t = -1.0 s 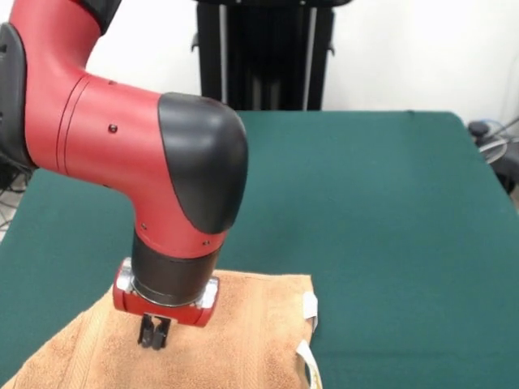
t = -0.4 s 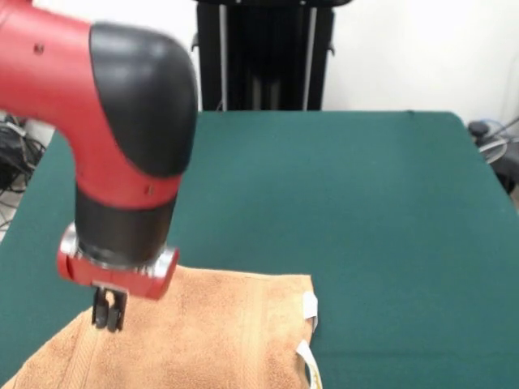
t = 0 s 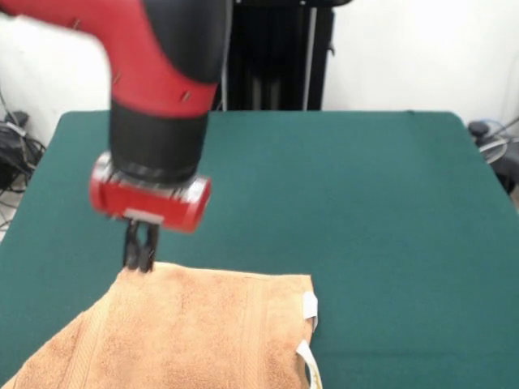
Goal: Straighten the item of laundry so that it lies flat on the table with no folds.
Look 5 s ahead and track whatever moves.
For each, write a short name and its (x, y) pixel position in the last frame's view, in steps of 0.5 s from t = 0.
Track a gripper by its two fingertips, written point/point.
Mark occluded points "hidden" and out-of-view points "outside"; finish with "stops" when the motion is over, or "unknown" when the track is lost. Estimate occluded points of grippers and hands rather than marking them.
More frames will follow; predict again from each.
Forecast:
gripper: (139, 271)/(139, 271) (210, 218)/(210, 218) (221, 219)/(221, 219) (219, 227)/(219, 227) (218, 246)/(218, 246) (214, 255)/(214, 255) (215, 260)/(215, 260) (199, 272)/(199, 272) (174, 273)/(174, 273) (165, 313)/(165, 313) (183, 324)/(183, 324)

